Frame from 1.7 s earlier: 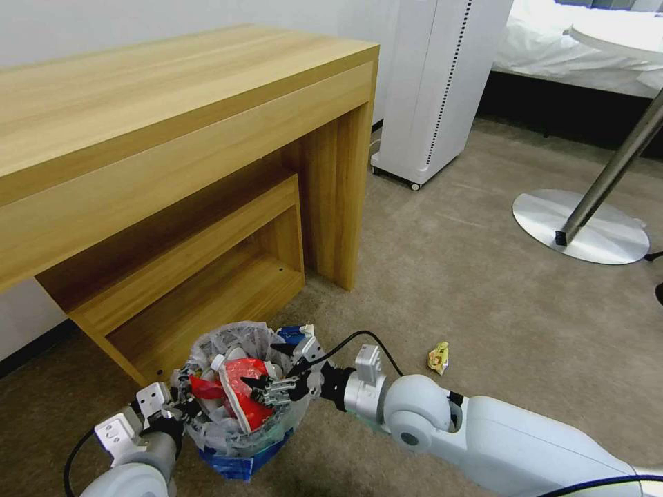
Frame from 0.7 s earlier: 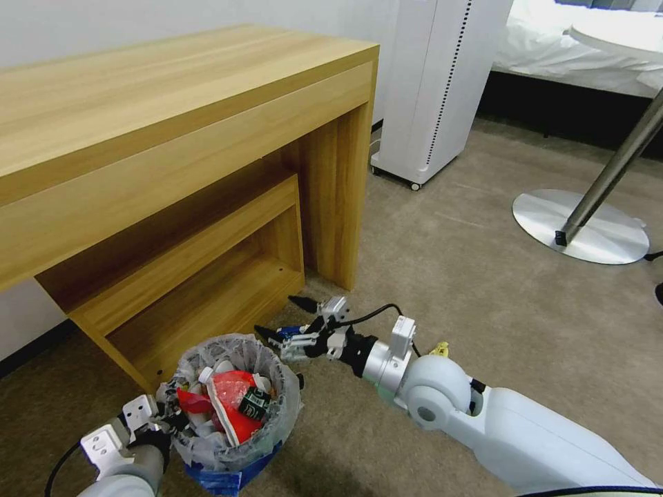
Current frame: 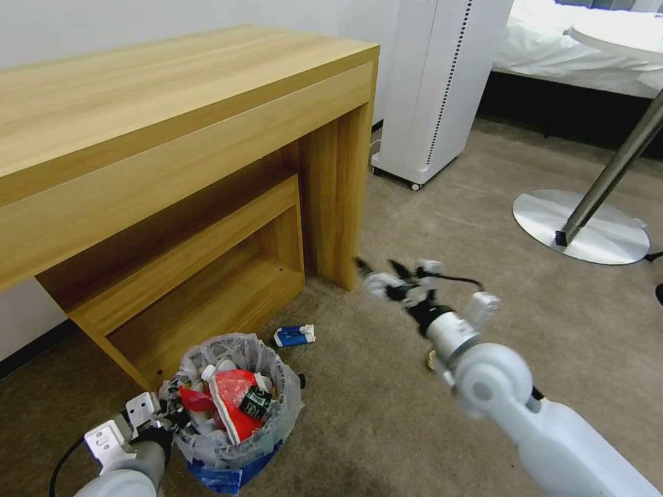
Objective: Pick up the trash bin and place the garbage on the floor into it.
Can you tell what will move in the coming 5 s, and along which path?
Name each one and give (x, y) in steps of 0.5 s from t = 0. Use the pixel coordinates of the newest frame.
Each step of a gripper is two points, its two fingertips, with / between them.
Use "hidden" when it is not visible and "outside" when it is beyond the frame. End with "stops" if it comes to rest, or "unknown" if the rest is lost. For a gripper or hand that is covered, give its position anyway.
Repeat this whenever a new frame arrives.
crumpled yellow wrapper: (438, 358) (438, 358) (438, 358) (438, 358) (438, 358) (438, 358) (381, 331) (309, 297) (276, 334) (244, 371) (228, 394)
robot's left gripper: (182, 402)/(182, 402) (184, 400)/(185, 400) (183, 401)/(183, 401) (184, 401)/(184, 400) (184, 398)/(184, 398) (185, 398)/(186, 398) (186, 395)/(186, 395) (186, 392)/(186, 392) stops
robot's right gripper: (378, 262)/(343, 263) (455, 315)/(425, 294) (461, 364)/(434, 340) (452, 360)/(425, 338) (444, 361)/(426, 347) (439, 360)/(436, 358) (431, 312)/(431, 311) (326, 301)/(326, 301) (261, 351)/(261, 351) (242, 399)/(242, 399) (250, 390)/(235, 403)

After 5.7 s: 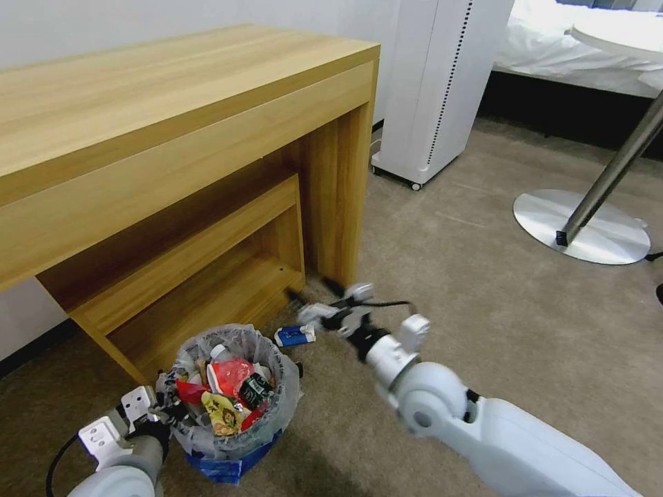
blue trash bin with plastic liner: (229, 402) (228, 402) (229, 400) (226, 403) (223, 407) (220, 411) (221, 418) (218, 419) (218, 417) stops
crumpled yellow wrapper: (222, 413) (219, 414) (219, 417) (216, 420) (213, 422) (210, 425) (209, 432) (207, 433) (207, 431) stops
crushed blue and white paper cup: (294, 335) (294, 335) (294, 335) (280, 335) (267, 335) (253, 335) (233, 335) (232, 335) (237, 333) (261, 327) (284, 322)
robot's left gripper: (181, 394)/(181, 393) (179, 393)/(179, 393) (181, 390)/(181, 390) (180, 391)/(180, 391) (180, 392)/(180, 392) (172, 401)/(172, 401) (170, 412)/(170, 412) (167, 414)/(167, 414) stops
robot's right gripper: (318, 283)/(281, 294) (415, 257)/(382, 249) (456, 270)/(425, 258) (456, 276)/(425, 264) (455, 277)/(423, 266) (452, 276)/(420, 267) (446, 275)/(414, 267) (435, 275)/(402, 269) stops

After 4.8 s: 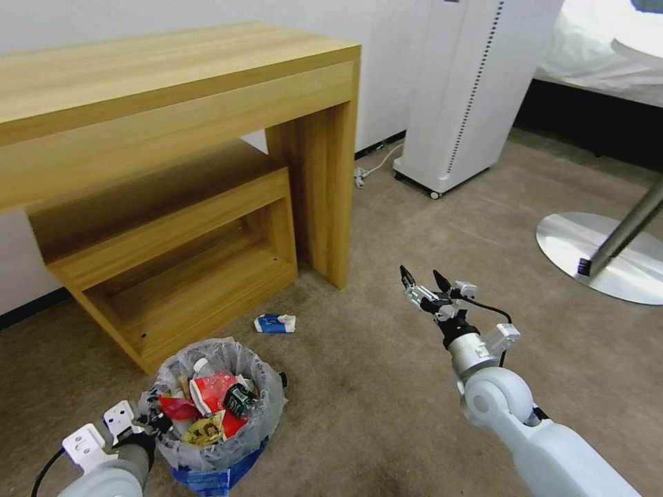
blue trash bin with plastic liner: (215, 415) (214, 413) (214, 412) (213, 410) (213, 409) (214, 409) (214, 408) (216, 406) (217, 404) (219, 401) (222, 399)
crumpled yellow wrapper: (205, 429) (204, 427) (204, 424) (205, 422) (204, 421) (205, 421) (206, 419) (208, 418) (209, 416) (212, 414) (217, 412)
crushed blue and white paper cup: (275, 323) (299, 320) (315, 318) (321, 318) (321, 325) (321, 340) (320, 356) stops
robot's left gripper: (164, 412)/(164, 412) (163, 411)/(164, 411) (164, 408)/(164, 408) (165, 406)/(165, 406) (164, 406)/(164, 406) (165, 405)/(165, 405) (167, 405)/(167, 405) (169, 404)/(170, 404) (171, 407)/(171, 406) (173, 401)/(173, 401) (176, 401)/(176, 401)
robot's right gripper: (436, 272)/(403, 267) (435, 272)/(402, 267) (434, 272)/(402, 267) (436, 275)/(403, 270) (435, 275)/(402, 271) (433, 275)/(400, 272) (403, 302)/(369, 298) (364, 360)/(331, 344) (349, 362)/(323, 344) (375, 345)/(347, 359) (355, 347)/(338, 375)

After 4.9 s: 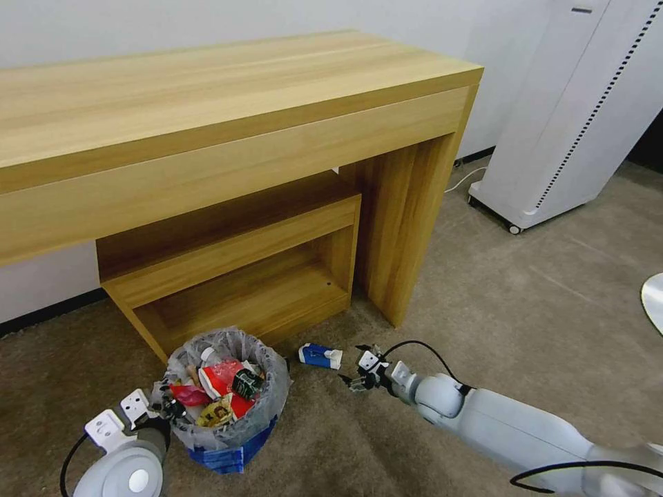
crushed blue and white paper cup: (320, 356) (320, 356) (320, 356) (321, 356) (317, 354) (281, 350) (249, 352) (243, 366) (239, 366) (236, 361) (239, 360)
robot's left gripper: (177, 400)/(177, 400) (177, 402)/(177, 402) (173, 405)/(173, 405) (175, 402)/(175, 402) (177, 400)/(177, 400) (177, 398)/(178, 398) (179, 390)/(180, 390) stops
robot's right gripper: (357, 346)/(339, 374) (340, 343)/(324, 370) (326, 342)/(312, 367) (328, 350)/(321, 361) (329, 352)/(329, 352) (344, 311)/(344, 311) (259, 351)/(259, 352) (256, 366)/(256, 367) (244, 358)/(244, 358) (247, 357)/(247, 357) (249, 351)/(239, 371)

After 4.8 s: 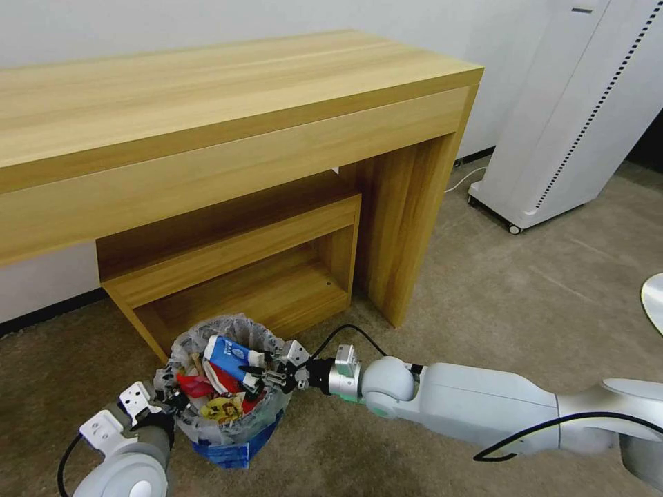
crushed blue and white paper cup: (235, 360) (244, 359) (256, 355) stops
robot's left gripper: (179, 388)/(180, 388) (183, 389)/(183, 389) (183, 390)/(183, 390) (192, 396)/(192, 396) (192, 397)/(193, 397) (169, 399)/(191, 383) (130, 388)/(178, 364) (113, 372)/(169, 353) (100, 361)/(163, 344) (111, 353)/(171, 339) (116, 344)/(173, 332)
robot's right gripper: (248, 355)/(242, 366) (255, 350)/(237, 386) (259, 330)/(235, 375) (300, 263)/(271, 295) (325, 243)/(295, 271) (331, 244)/(301, 270) (401, 209)/(367, 218) (502, 205)/(456, 206) (577, 262)/(522, 251) (528, 304)/(479, 294) (520, 306)/(472, 296)

